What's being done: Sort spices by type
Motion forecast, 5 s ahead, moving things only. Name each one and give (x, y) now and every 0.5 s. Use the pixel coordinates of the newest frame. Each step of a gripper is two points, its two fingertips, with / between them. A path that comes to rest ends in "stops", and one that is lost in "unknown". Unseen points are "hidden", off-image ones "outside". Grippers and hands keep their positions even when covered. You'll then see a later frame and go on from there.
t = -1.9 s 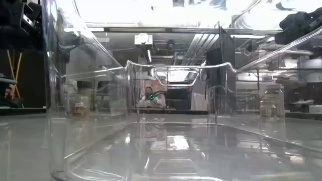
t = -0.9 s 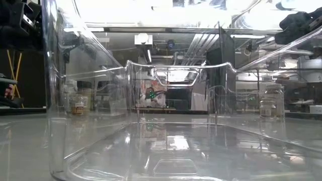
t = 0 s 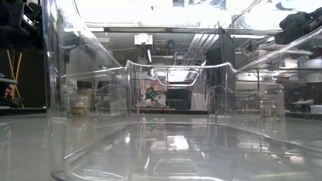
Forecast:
robot's right gripper: (255, 45)/(255, 45) (255, 45)/(255, 45) (249, 37)/(249, 38) (245, 8)/(244, 10) (251, 36)/(264, 44) (264, 69)/(283, 67) (267, 80)/(281, 79) (262, 85)/(275, 85) (263, 93)/(275, 93) stops

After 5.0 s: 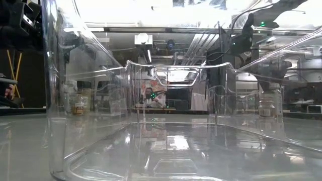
white-capped seasoning jar: (272, 100) (272, 100) (272, 100) (246, 59) (217, 14) (207, 9) (213, 52) (212, 81) (210, 89) stops
robot's right gripper: (265, 93)/(276, 92) (266, 97)/(277, 95) (268, 98)/(276, 97) (268, 70)/(276, 70) outside/(211, 0) outside/(213, 12) (221, 42)/(212, 55) (219, 64)/(210, 73) (214, 44)/(205, 57) (189, 31)/(187, 33) (187, 78)/(187, 78)

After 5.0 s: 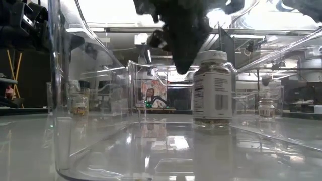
white-capped seasoning jar: hidden hidden hidden hidden hidden hidden hidden hidden (177, 0) (178, 46) (180, 77)
robot's right gripper: (187, 78)/(187, 78) (176, 71)/(176, 71) (188, 17)/(187, 22) outside outside outside outside outside outside (179, 46)/(175, 55) (183, 76)/(179, 80)

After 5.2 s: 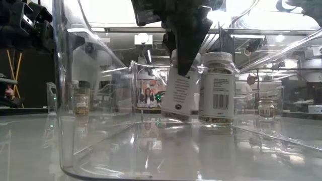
white-capped seasoning jar: (181, 86) (170, 89) (170, 89) (171, 90) (177, 90) (184, 91) (188, 91) stops
robot's left gripper: (82, 41)/(82, 41) (82, 41)/(82, 41) (82, 41)/(82, 41) (82, 41)/(82, 41) (82, 41)/(82, 41) (82, 41)/(82, 41) (82, 41)/(82, 41) (82, 41)/(82, 41) (82, 41)/(82, 41) (80, 9)/(80, 9) outside
robot's right gripper: (184, 76)/(178, 81) (184, 51)/(177, 61) (142, 29)/(142, 32) (144, 65)/(144, 66) (153, 78)/(153, 78) (161, 74)/(161, 74) (164, 74)/(164, 74) (124, 34)/(124, 34) outside outside (236, 27)/(236, 27)

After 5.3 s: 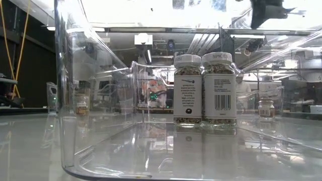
robot's right gripper: (253, 31)/(253, 31) (256, 48)/(256, 48) (251, 47)/(251, 47) (248, 46)/(248, 46) (246, 45)/(246, 45) (246, 45)/(246, 45) (245, 45)/(245, 45) (245, 45)/(245, 45) (245, 45)/(245, 45) (244, 45)/(245, 45) (234, 41)/(234, 41)

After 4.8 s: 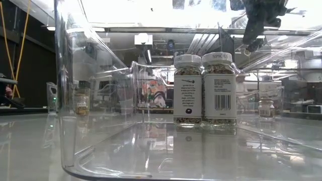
white-capped seasoning jar: hidden (144, 8) (152, 39) (154, 61) (157, 72) (159, 83) (162, 91) stops
robot's left gripper: outside (148, 9)/outside (159, 43)/(154, 36) (160, 61)/(156, 56) (163, 64)/(159, 58) (165, 37)/(162, 26) (134, 14)/outside (111, 30)/(111, 30) (109, 33)/(109, 33) (104, 28)/(104, 28) (66, 60)/(74, 61)
robot's right gripper: (243, 45)/(243, 45) (228, 38)/(228, 38) (225, 29)/(225, 29) (224, 28)/(224, 28) (224, 27)/(224, 27) (220, 25)/(220, 25) outside (229, 53)/(229, 53) (215, 70)/(215, 70) (196, 22)/(196, 22) (196, 15)/(196, 15)

